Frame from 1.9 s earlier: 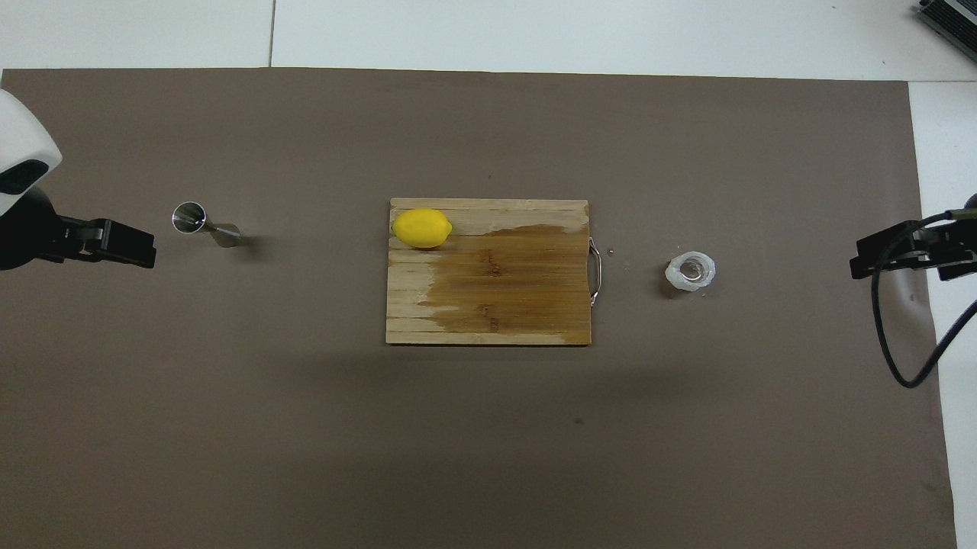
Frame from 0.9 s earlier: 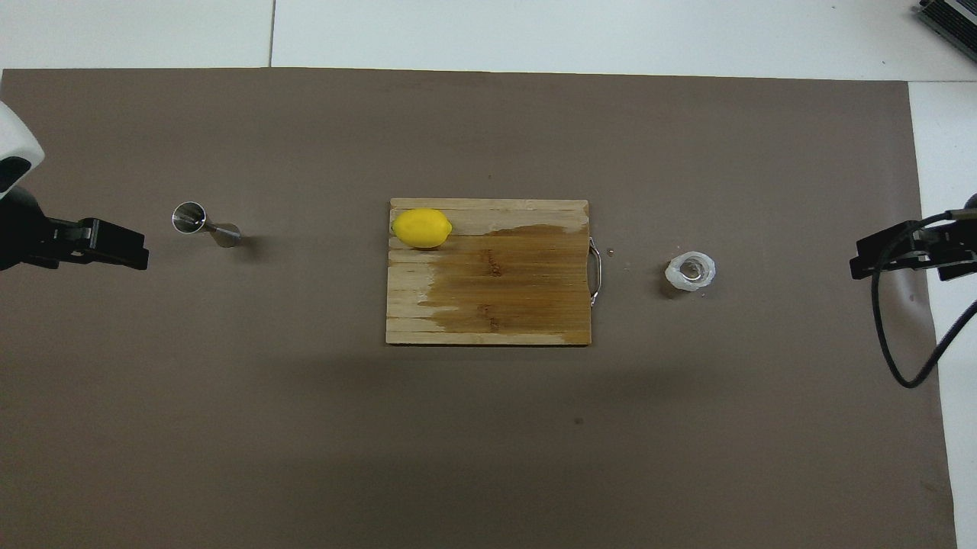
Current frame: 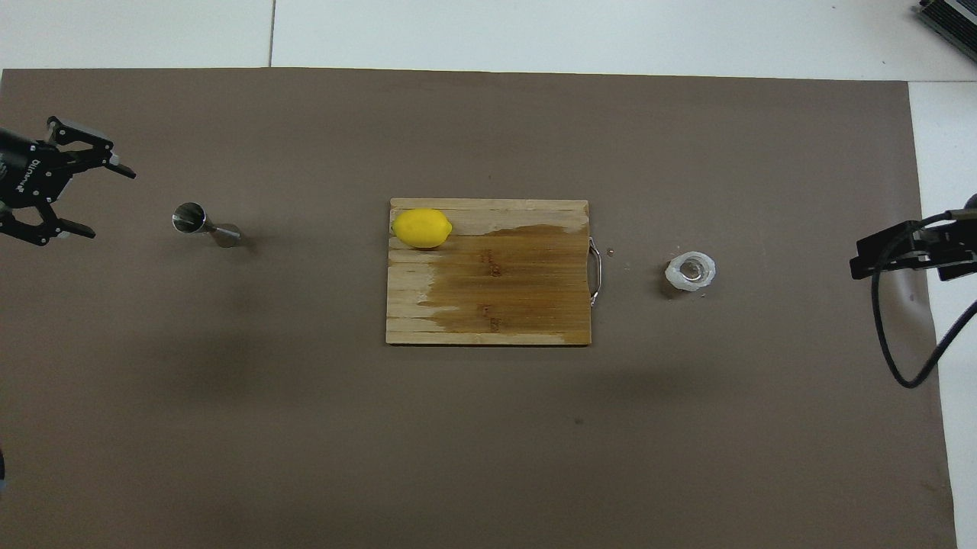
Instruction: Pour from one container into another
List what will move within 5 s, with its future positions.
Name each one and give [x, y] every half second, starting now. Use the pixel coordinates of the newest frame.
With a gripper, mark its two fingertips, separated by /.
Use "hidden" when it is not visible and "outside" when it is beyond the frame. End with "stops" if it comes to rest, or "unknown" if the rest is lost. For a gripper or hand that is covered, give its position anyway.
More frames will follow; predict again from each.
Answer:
robot's left gripper: [126, 174]/[90, 230] [148, 175]/[135, 232] [177, 204]/[175, 257] [194, 211]/[203, 261] [193, 207]/[207, 255] [194, 207]/[208, 255] [193, 204]/[208, 252] [191, 203]/[207, 251] [192, 199]/[208, 247] [205, 204]/[216, 234] [212, 201]/[217, 215]

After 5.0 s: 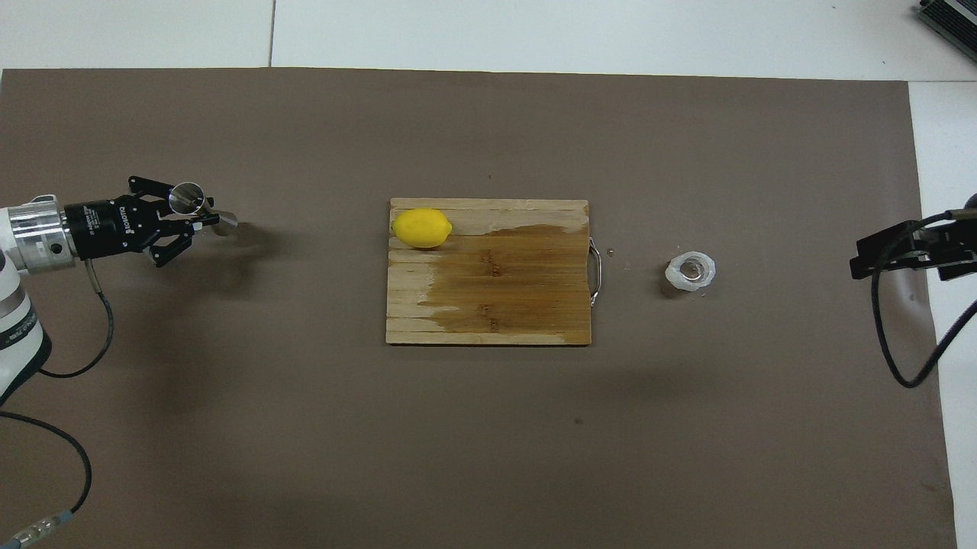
metal jigger: [203, 209] [209, 207] [455, 231] [492, 250] [494, 255] [493, 256] [482, 260] stops
robot's left gripper: [211, 201]/[216, 215] [312, 204]/[315, 220] [461, 220]/[467, 235] [494, 244]/[500, 258] [493, 249]/[499, 263] [488, 247]/[495, 260] [475, 234]/[493, 269] [454, 206]/[483, 258] [454, 193]/[485, 250] [443, 150]/[461, 216] [415, 116]/[409, 186]
robot's right gripper: [938, 271]/[856, 270] [938, 271]/[856, 270] [938, 271]/[856, 270] [938, 271]/[857, 270] [959, 286]/[879, 285] [935, 273]/[861, 284] [876, 265]/[811, 288] [825, 231]/[785, 280] [777, 234]/[764, 289] [726, 229]/[719, 281] [696, 240]/[691, 290]

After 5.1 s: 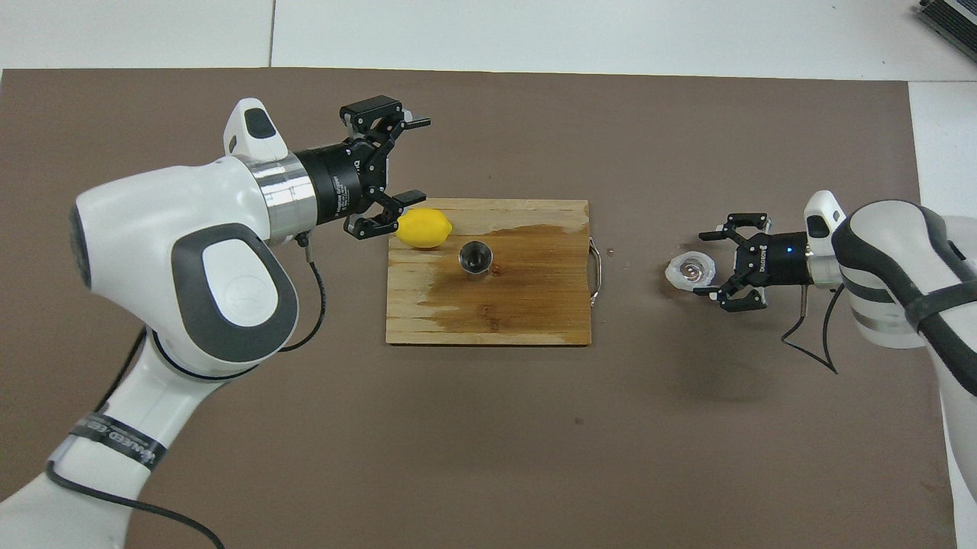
small clear glass: [690, 271] [690, 271] [674, 255] [642, 244] [600, 238] [530, 244] [513, 248] [500, 252] [492, 255] hidden hidden
robot's left gripper: [394, 115]/[379, 183] [320, 174]/[270, 217] [197, 237]/[122, 250] [105, 225]/[20, 231] [101, 223]/[14, 228] [108, 231]/[22, 235] stops
robot's right gripper: [692, 244]/[688, 294] [677, 248]/[674, 297] [654, 245]/[652, 269] [610, 230]/[605, 255] [562, 230]/[555, 256] [529, 235]/[523, 262] [511, 239]/[507, 268] [507, 229]/[505, 258] [497, 234]/[498, 263] stops

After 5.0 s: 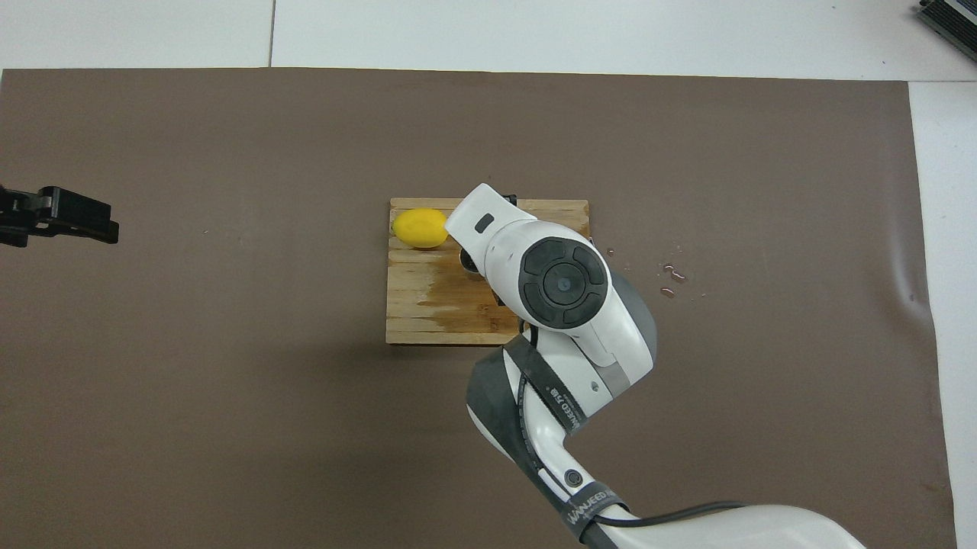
small clear glass: hidden hidden [495, 232] [580, 200] [627, 213] [682, 266] [689, 280] stops
robot's right gripper: [495, 228]/[496, 257] [497, 217]/[497, 247] [512, 201]/[507, 231] [590, 191]/[585, 219] [661, 237]/[659, 263] [670, 264]/[669, 288] [674, 254]/[672, 301] [687, 246]/[686, 300] [698, 254]/[694, 309] [732, 268]/[712, 314] [779, 275]/[737, 309]

